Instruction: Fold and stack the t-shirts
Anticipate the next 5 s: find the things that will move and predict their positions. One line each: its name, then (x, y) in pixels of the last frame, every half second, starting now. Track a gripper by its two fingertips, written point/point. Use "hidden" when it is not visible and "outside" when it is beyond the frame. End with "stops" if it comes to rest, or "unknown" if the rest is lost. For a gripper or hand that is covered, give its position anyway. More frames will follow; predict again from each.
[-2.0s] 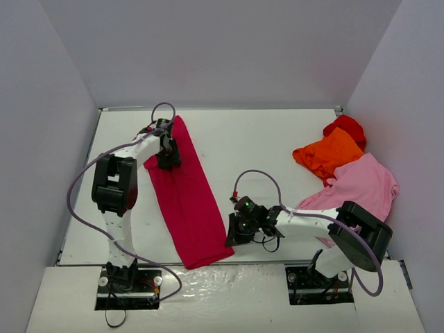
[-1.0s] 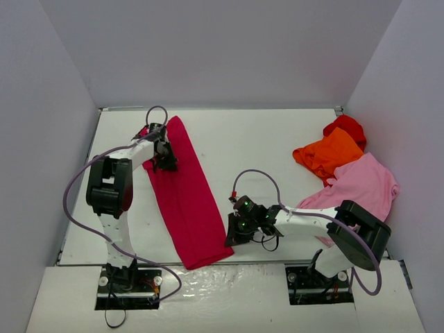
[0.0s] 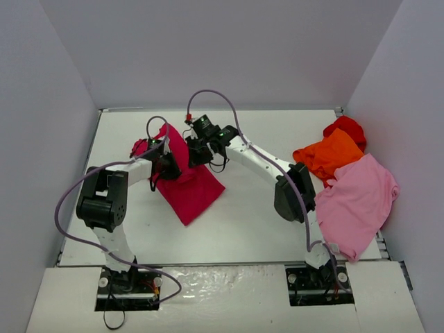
left gripper: (176, 178)/(180, 176) (164, 173)/(168, 170) (141, 158)/(144, 155) (150, 179)/(154, 176) (158, 189)/(167, 185) (155, 188)/(174, 183) (157, 182)/(173, 178) (162, 180)/(170, 178) (159, 182)/(165, 180) (157, 182)/(167, 180) (177, 177)/(180, 174)
right gripper: (189, 165)/(192, 167) (186, 159)/(190, 161) (194, 162)/(201, 163) (202, 173)/(217, 172) (213, 191)/(228, 189) (208, 202)/(223, 199) (209, 203)/(223, 200) (210, 205)/(223, 201) (211, 206)/(223, 204) stops

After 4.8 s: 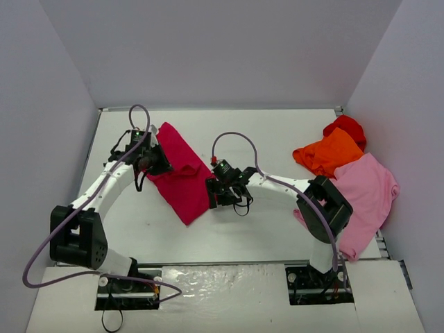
crimson t-shirt: (179, 172) (179, 172) (179, 172) (179, 172) (179, 172) (179, 172) (178, 173) (176, 172) (188, 183) (206, 198) (210, 200)
left gripper: (169, 171)/(173, 169) (188, 182)/(191, 179) (190, 171)/(194, 169) (159, 166)/(162, 164) (186, 166)/(189, 164) (189, 169)/(192, 167) (190, 172)/(193, 169) (190, 173)/(194, 170) (187, 171)/(191, 169) (183, 170)/(187, 167) (200, 173)/(203, 169)
right gripper: (212, 208)/(224, 205) (212, 210)/(225, 206) (213, 210)/(225, 207) (213, 210)/(225, 207) (213, 210)/(225, 207) (212, 201)/(226, 203) (204, 194)/(218, 197) (202, 198)/(208, 201) (219, 208)/(223, 210) (243, 220)/(246, 222) (247, 221)/(250, 224)

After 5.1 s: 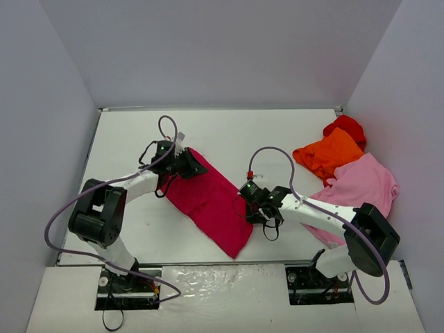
crimson t-shirt: (210, 200) (209, 200) (208, 198) (199, 187) (195, 184) (185, 177) (174, 170) (164, 162) (164, 162) (164, 162) (169, 162)
left gripper: (205, 173)/(207, 170) (211, 187)/(214, 184) (206, 194)/(209, 190) (200, 196)/(204, 193) (177, 182)/(180, 179) (157, 187)/(161, 184) (154, 189)/(157, 186) (149, 187)/(153, 184) (148, 162)/(151, 159) (161, 161)/(165, 158) (167, 164)/(171, 160)
right gripper: (246, 221)/(250, 223) (246, 220)/(249, 222) (239, 209)/(243, 211) (221, 185)/(224, 187) (214, 182)/(217, 184) (197, 170)/(200, 172) (184, 159)/(187, 160) (178, 150)/(182, 152) (185, 159)/(188, 162) (191, 154)/(195, 155) (194, 167)/(204, 168)

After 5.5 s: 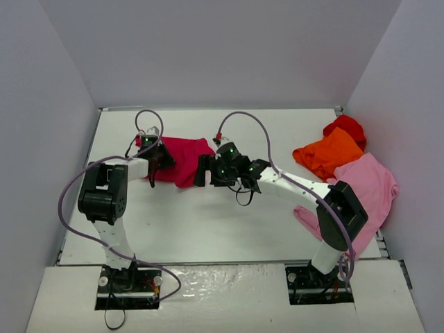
crimson t-shirt: (175, 161) (195, 172) (199, 178) (198, 181) (198, 181) (198, 181) (196, 178) (192, 174) (192, 175) (191, 175) (184, 179)
left gripper: (172, 166)/(176, 162) (198, 178)/(202, 174) (199, 184)/(202, 181) (198, 186)/(201, 183) (198, 187)/(201, 184) (198, 187)/(201, 185) (191, 187)/(194, 184) (175, 192)/(178, 189) (160, 202)/(163, 198) (160, 187)/(163, 184) (156, 198)/(159, 195)
right gripper: (197, 185)/(214, 186) (209, 199)/(226, 201) (230, 183)/(243, 187) (228, 182)/(241, 186) (220, 179)/(233, 182) (222, 173)/(231, 175) (215, 160)/(219, 163) (203, 147)/(206, 149) (207, 154)/(210, 157) (203, 153)/(207, 155) (178, 151)/(182, 153)

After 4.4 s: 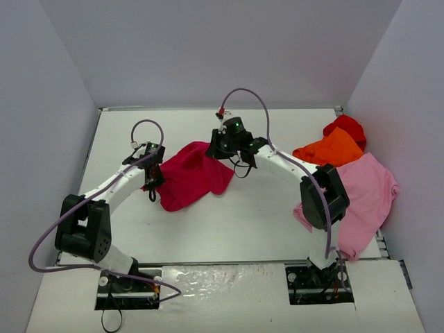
crimson t-shirt: (191, 175) (186, 177) (175, 186) (173, 186) (171, 186) (171, 186) (178, 194) (192, 204) stops
left gripper: (160, 185)/(164, 182) (156, 197)/(160, 194) (151, 200)/(155, 197) (150, 200)/(154, 197) (144, 185)/(148, 181) (152, 169)/(155, 166) (167, 173)/(170, 170) (183, 191)/(187, 188) (197, 203)/(200, 199) (166, 204)/(170, 200) (162, 205)/(173, 200)
right gripper: (206, 154)/(210, 157) (183, 147)/(187, 150) (151, 173)/(156, 175) (153, 181)/(169, 178) (170, 182)/(180, 182) (178, 192)/(182, 194) (188, 203)/(192, 205) (205, 211)/(210, 214) stops

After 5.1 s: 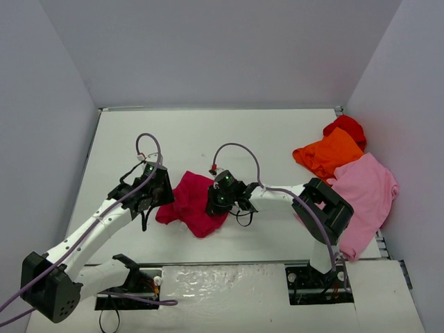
crimson t-shirt: (192, 204) (192, 204) (193, 204) (193, 205) (192, 205) (192, 206) (192, 207) (192, 207) (198, 206) (204, 205) (205, 206)
left gripper: (161, 205)/(174, 200) (168, 203)/(184, 198) (171, 206)/(188, 202) (173, 206)/(184, 203) (167, 203)/(173, 200) (148, 203)/(158, 198) (159, 202)/(170, 196) (191, 202)/(195, 199) (194, 205)/(198, 202) (196, 207)/(200, 203) (189, 210)/(192, 207)

